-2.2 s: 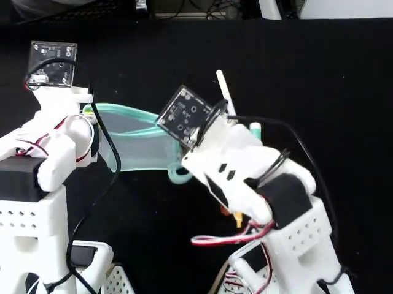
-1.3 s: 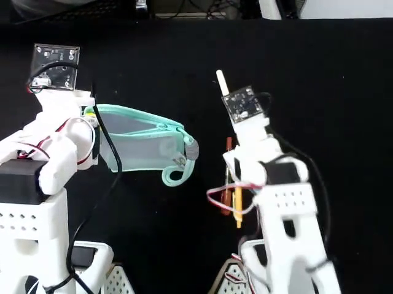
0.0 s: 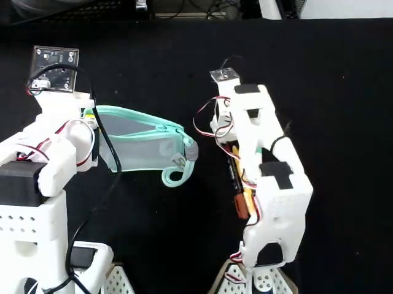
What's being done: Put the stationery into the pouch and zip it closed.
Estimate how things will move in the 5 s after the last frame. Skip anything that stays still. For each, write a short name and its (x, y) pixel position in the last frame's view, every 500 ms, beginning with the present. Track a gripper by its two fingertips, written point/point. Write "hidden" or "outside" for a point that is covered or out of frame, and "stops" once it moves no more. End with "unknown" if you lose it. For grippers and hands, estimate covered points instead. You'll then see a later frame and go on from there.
red-capped pen: (236, 181) (199, 154) (163, 126) (134, 104) hidden hidden hidden hidden hidden hidden hidden
orange pen: (245, 185) hidden hidden hidden hidden hidden (246, 190) (246, 188) (247, 183) (238, 162) (211, 119)
right gripper: (230, 170)/(238, 167) (193, 142)/(203, 136) (156, 115)/(167, 105) (129, 96)/(143, 80) (137, 112)/(162, 80) (177, 128)/(209, 98) (232, 152)/(260, 140) (236, 175)/(257, 167) (238, 174)/(251, 168) (228, 155)/(238, 149) (198, 111)/(212, 99)

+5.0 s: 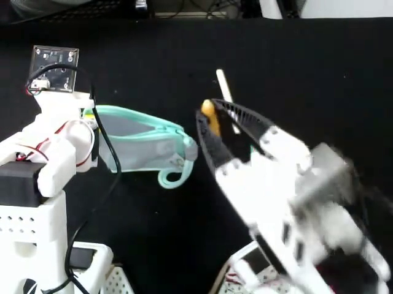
orange pen: (211, 119) (142, 106) (133, 121) (134, 145) (135, 162) stops
right gripper: (198, 111)/(212, 99) (134, 107)/(148, 88) (124, 123)/(145, 94) (168, 124)/(198, 97) (241, 119)/(275, 111) (252, 142)/(279, 140) (249, 143)/(273, 143) (249, 146)/(270, 146) (251, 148)/(268, 148) (252, 149)/(266, 149) (256, 147)/(268, 146)

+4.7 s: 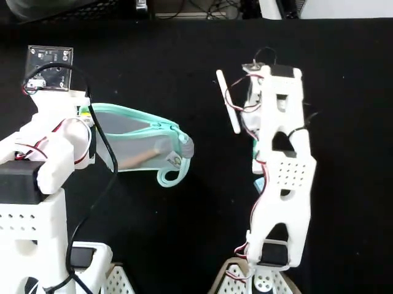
green and white glue stick: (259, 151) (264, 146) (257, 147) (202, 129) (147, 111) (132, 118) (132, 130) (140, 141) stops
right gripper: (252, 150)/(265, 150) (258, 146)/(270, 144) (251, 142)/(264, 140) (190, 125)/(205, 115) (130, 108)/(145, 91) (115, 117)/(129, 99) (142, 124)/(159, 109) (215, 116)/(241, 106) (252, 162)/(277, 158) (266, 186)/(288, 184) (271, 187)/(291, 185)

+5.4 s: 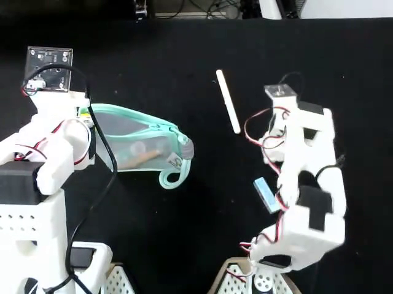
light blue eraser: (267, 195) (267, 195) (267, 195) (267, 195) (273, 193) (260, 166) (247, 165) (246, 165) (248, 163) (232, 156) (192, 143)
right gripper: (274, 187)/(294, 185) (272, 178)/(294, 175) (263, 191)/(283, 183) (262, 201)/(278, 192) (268, 198)/(281, 190) (254, 171)/(267, 165) (242, 171)/(256, 164) (241, 169)/(254, 162) (241, 165)/(255, 159) (224, 157)/(237, 149) (179, 141)/(192, 130)

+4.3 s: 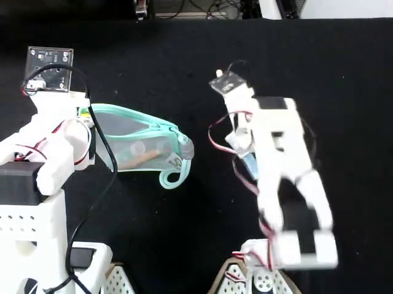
light blue eraser: (249, 162) (208, 148) (168, 135) (127, 121) (134, 122) (159, 118) (234, 123) hidden (245, 190) (244, 189) (225, 142)
right gripper: (241, 163)/(255, 157) (197, 148)/(210, 138) (153, 132)/(165, 119) (109, 117)/(120, 100) (109, 114)/(120, 96) (135, 108)/(148, 93) (221, 127)/(237, 118) (238, 177)/(252, 173) (237, 190)/(253, 185) (238, 192)/(251, 186) (214, 142)/(231, 132)

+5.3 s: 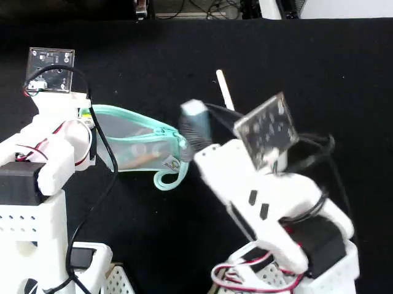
light blue eraser: (197, 118) (130, 108) (131, 126) hidden hidden hidden hidden hidden hidden hidden hidden
white pen: (228, 102) (228, 102) (228, 102) (228, 102) (228, 102) (229, 107) (229, 113) (228, 153) (225, 154) (216, 149) (216, 146)
right gripper: (182, 116)/(202, 102) (117, 110)/(132, 94) (120, 127)/(131, 112) (140, 122)/(162, 91) (234, 101)/(258, 95) (233, 113)/(250, 108) (231, 124)/(242, 121) (230, 164)/(238, 159) (228, 164)/(235, 160) (218, 159)/(225, 155) (217, 156)/(225, 152)

